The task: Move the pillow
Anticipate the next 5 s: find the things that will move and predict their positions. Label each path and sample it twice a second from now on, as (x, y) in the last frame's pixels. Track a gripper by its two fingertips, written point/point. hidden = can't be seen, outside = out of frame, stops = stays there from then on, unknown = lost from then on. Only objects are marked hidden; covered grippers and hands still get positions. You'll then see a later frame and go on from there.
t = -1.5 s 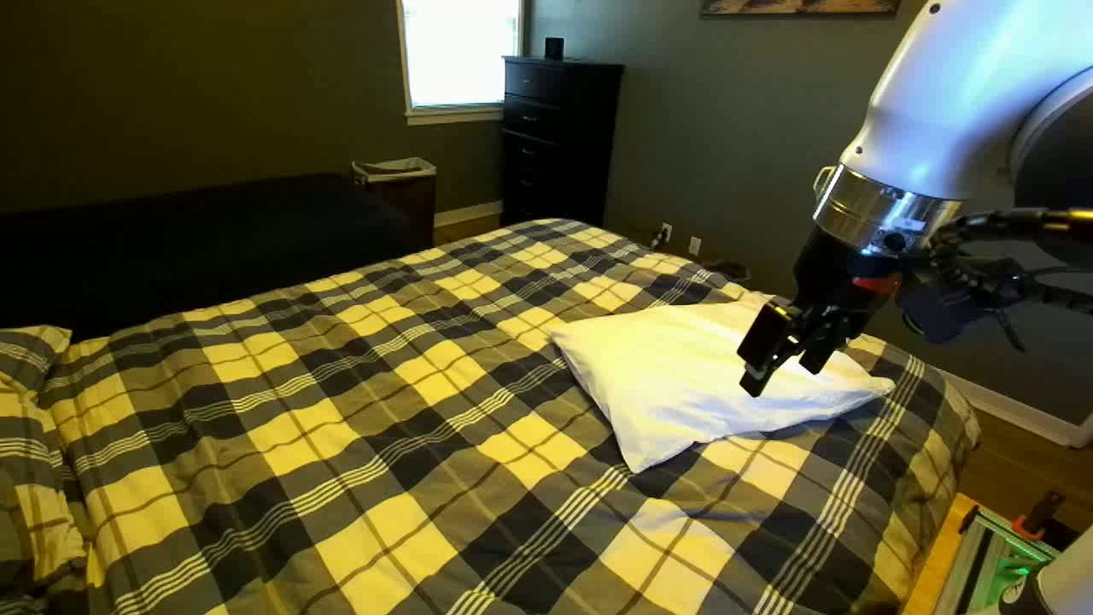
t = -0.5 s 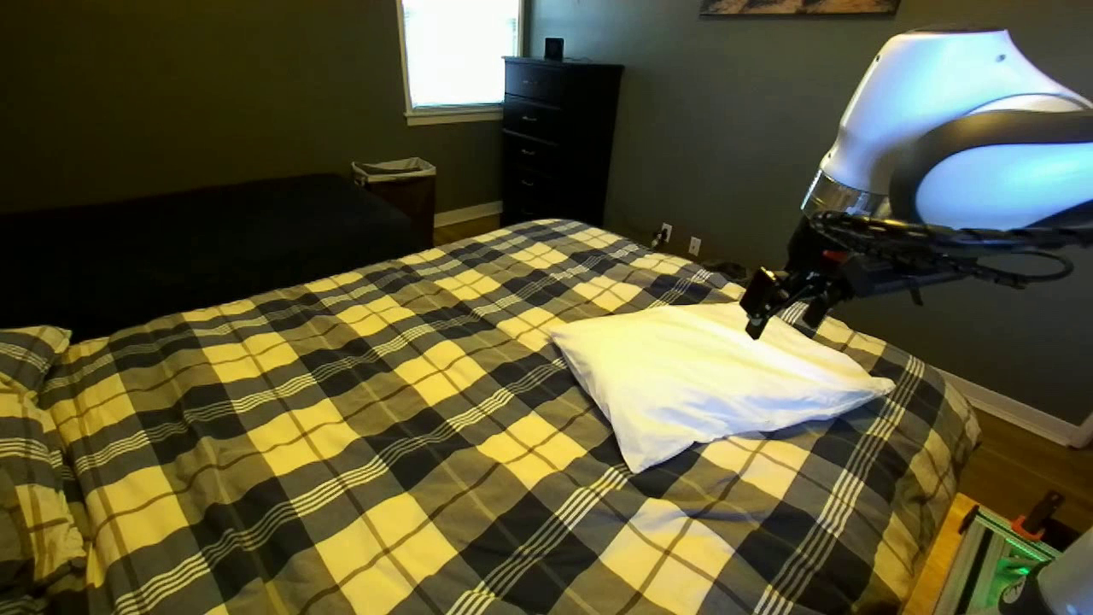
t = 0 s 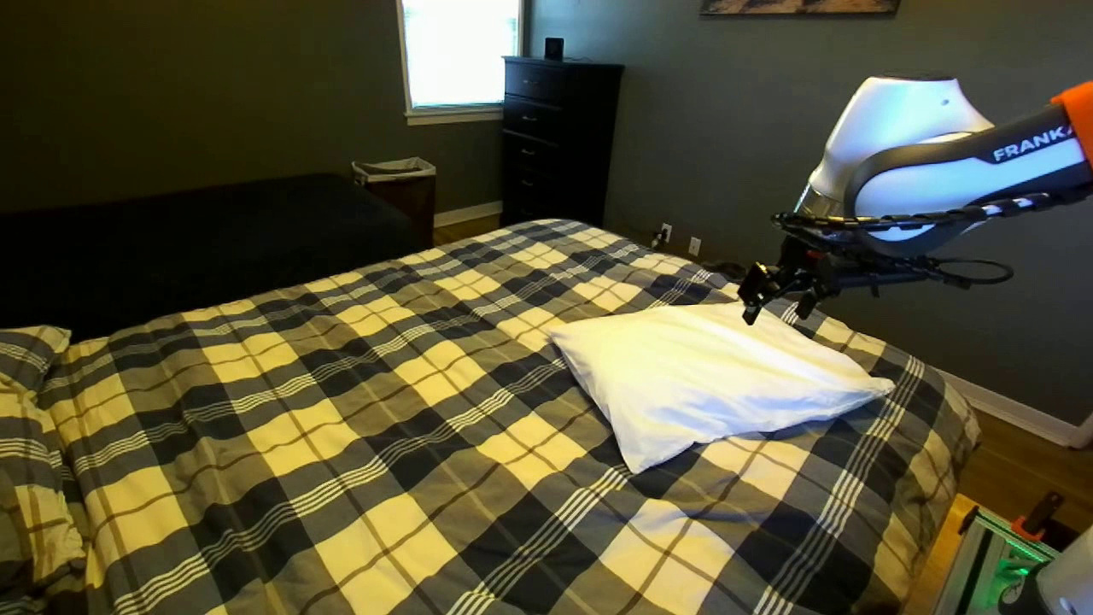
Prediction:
white pillow: (704, 372) (704, 372) (704, 372) (704, 372) (704, 372) (704, 372) (704, 372) (704, 371) (703, 365) (693, 350) (667, 335)
gripper: (799, 315)/(750, 321) (793, 310)/(746, 317) (767, 312)/(733, 326) (743, 325)/(713, 338) (722, 341)/(691, 353) (702, 354)/(672, 365) (688, 368)/(666, 376) (675, 373)/(670, 375) (675, 358)/(673, 358) (668, 312)/(667, 313) (637, 291)/(636, 293)

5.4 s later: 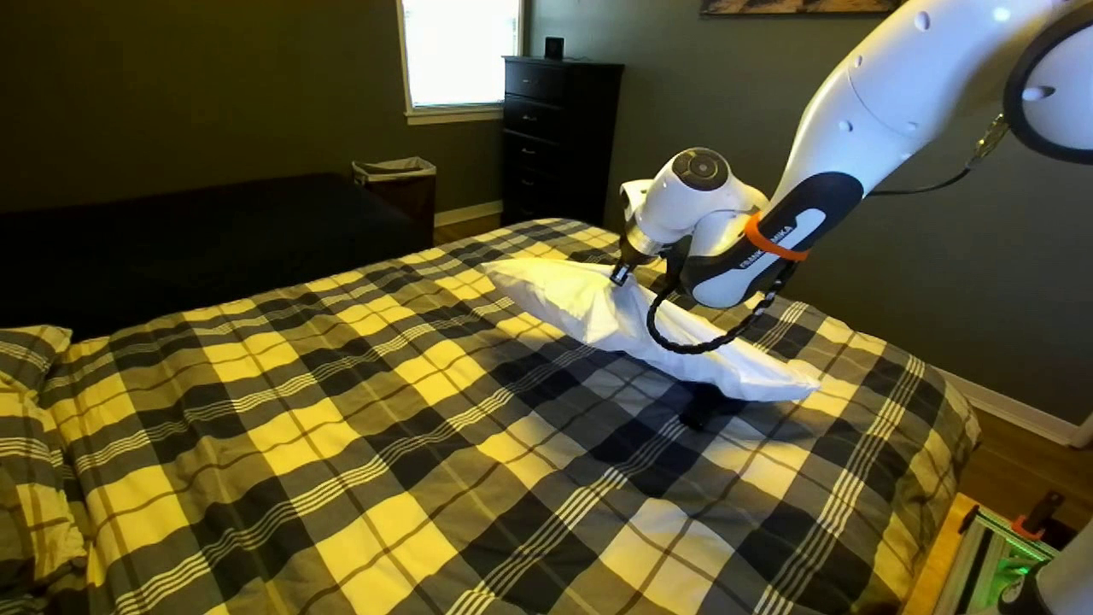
white pillow: (642, 323) (618, 329) (584, 340) (558, 361) (551, 429) (550, 448) stops
gripper: (616, 275)/(615, 276) (592, 280)/(591, 282) (564, 292)/(563, 294) (549, 314)/(548, 316) (566, 308)/(558, 323) (654, 300)/(628, 323) (698, 309)/(667, 326) (709, 306)/(674, 319) (732, 333)/(693, 338) (739, 364)/(699, 359) (738, 377)/(700, 367)

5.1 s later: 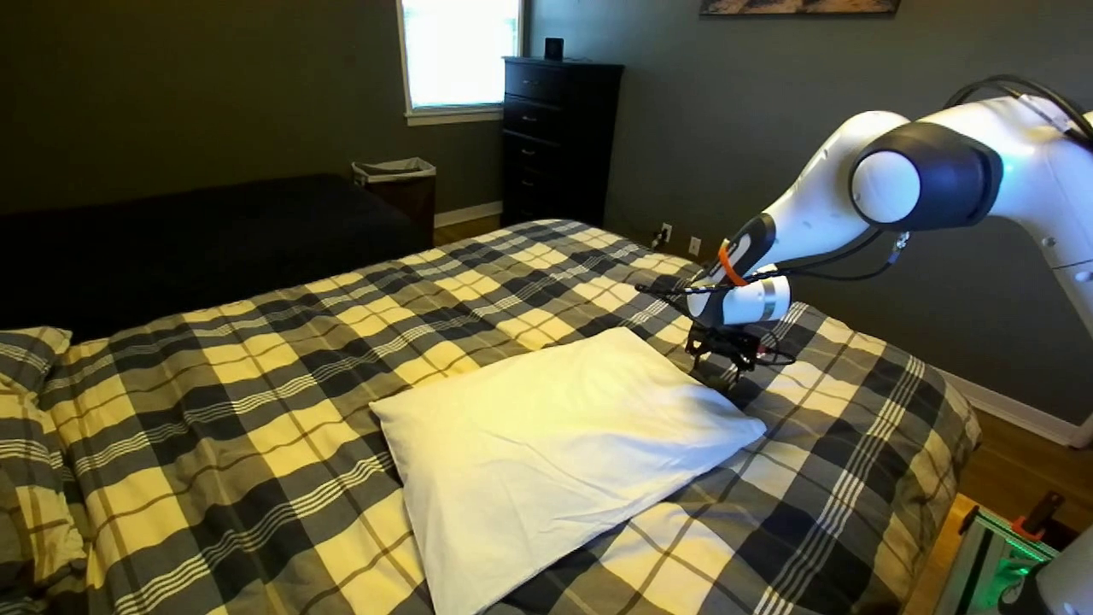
black remote control: (717, 389) (717, 389) (717, 389) (720, 385) (724, 372) (728, 345) (720, 322) (680, 325) (658, 349) (652, 371) (646, 376)
gripper: (736, 379)/(698, 368) (733, 391)/(696, 380) (735, 399)/(701, 389) (727, 398)/(707, 391) (748, 374)/(728, 366) (765, 339)/(744, 332) (737, 308)/(715, 303) (683, 306)/(662, 305) (654, 328)/(634, 333) (658, 335)/(633, 344) (672, 309)/(639, 320)

